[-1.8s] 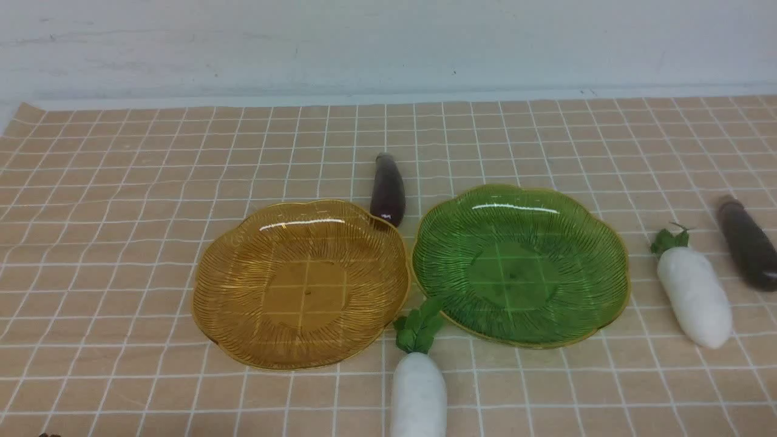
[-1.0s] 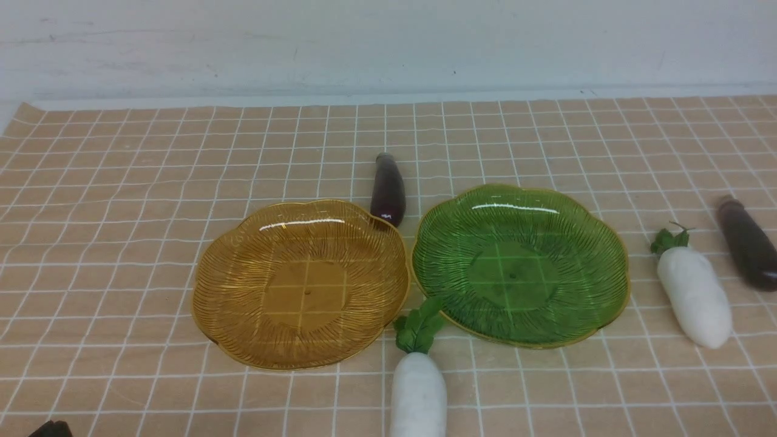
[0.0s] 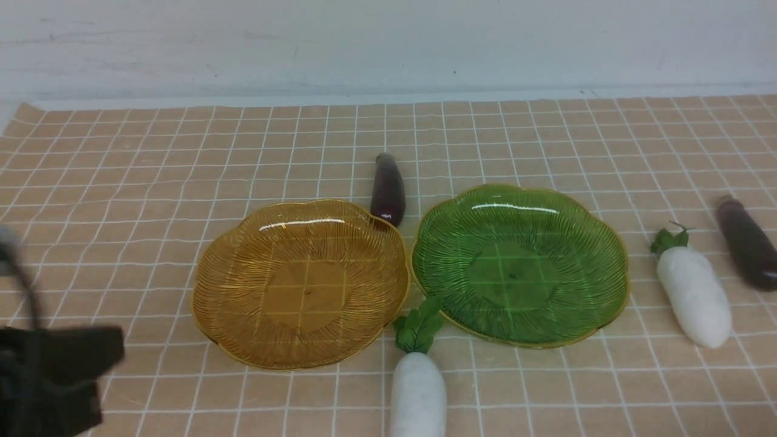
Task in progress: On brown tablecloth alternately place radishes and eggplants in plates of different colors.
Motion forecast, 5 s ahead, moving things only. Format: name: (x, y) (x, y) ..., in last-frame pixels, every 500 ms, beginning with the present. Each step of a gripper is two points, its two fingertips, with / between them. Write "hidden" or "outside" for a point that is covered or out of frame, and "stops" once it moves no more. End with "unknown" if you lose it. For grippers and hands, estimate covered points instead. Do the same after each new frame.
white radish with green leaves: (419, 381) (419, 381) (419, 381) (419, 381) (407, 384) (359, 286) (255, 242) (302, 286) (302, 278) stops
white radish with green leaves: (692, 290) (692, 290) (692, 290) (692, 290) (692, 290) (692, 290) (692, 290) (692, 290) (694, 290) (564, 257) (413, 218)
robot's left gripper: (105, 332)/(105, 332) (218, 423)/(218, 423) (382, 389)/(383, 389) (396, 397)/(460, 419) (390, 427)/outside (354, 303)/(397, 315) (250, 252)/(286, 256) (265, 282)/(315, 289) (248, 250)/(269, 254) (159, 194)/(159, 194) (144, 269)/(144, 269)
robot's right gripper: outside outside outside outside outside outside outside (713, 263)/outside (664, 283)/(724, 282) (649, 198)/(700, 204) (383, 204)/(425, 213)

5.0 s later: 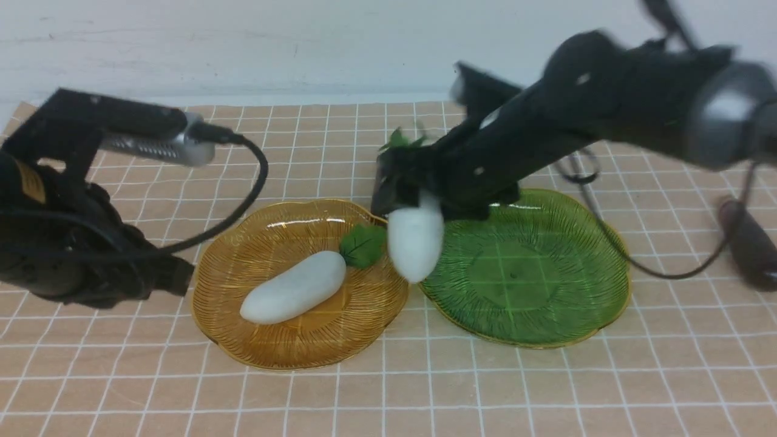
white radish with green leaves: (413, 218) (384, 249) (356, 280) stops
dark purple eggplant: (748, 244) (748, 244) (748, 244) (748, 244) (739, 236) (694, 196) (649, 156) (603, 181) (515, 247) (472, 258) (477, 260)
purple eggplant: (387, 192) (387, 192) (387, 192) (387, 192) (387, 192) (387, 192) (387, 192) (387, 192) (387, 192) (387, 192) (417, 187)
robot's left gripper: (144, 269)/(144, 269) (137, 293)/(137, 293) (137, 292)/(137, 292) (140, 284)/(140, 284) (133, 300)/(133, 300) (132, 303)/(132, 303) (210, 240)/(210, 240) (347, 146)/(349, 146) (375, 166)/(416, 169) (392, 182)/(413, 184) (510, 173)/(535, 182)
robot's right gripper: (383, 204)/(425, 213) (342, 260)/(385, 274) (362, 236)/(409, 242) (630, 139)/(674, 134) (740, 246)/outside (719, 228)/(754, 236) (584, 175)/(617, 176) (565, 253)/(612, 251) (562, 188)/(613, 187) (575, 164)/(629, 162) (655, 89)/(721, 80)

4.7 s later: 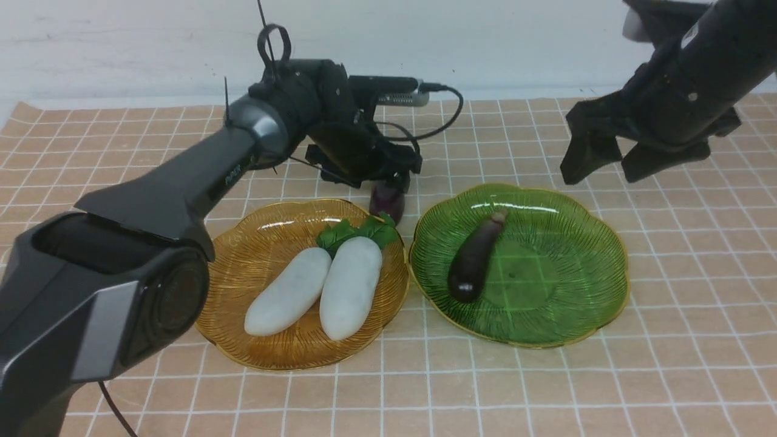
dark purple eggplant: (475, 259) (479, 261) (482, 264) (487, 268) (488, 267) (481, 264) stops
purple eggplant: (387, 192) (437, 184) (488, 175) (526, 265) (532, 287) stops
robot's left gripper: (393, 121)/(416, 123) (552, 243)/(578, 256) (536, 231)/(581, 247) (495, 57)/(495, 57) (162, 288)/(162, 288) (73, 332)/(74, 332) (53, 327)/(53, 327) (45, 434)/(46, 434) outside stops
robot's right gripper: (595, 146)/(651, 141) (713, 117)/outside outside outside outside outside outside outside outside outside outside

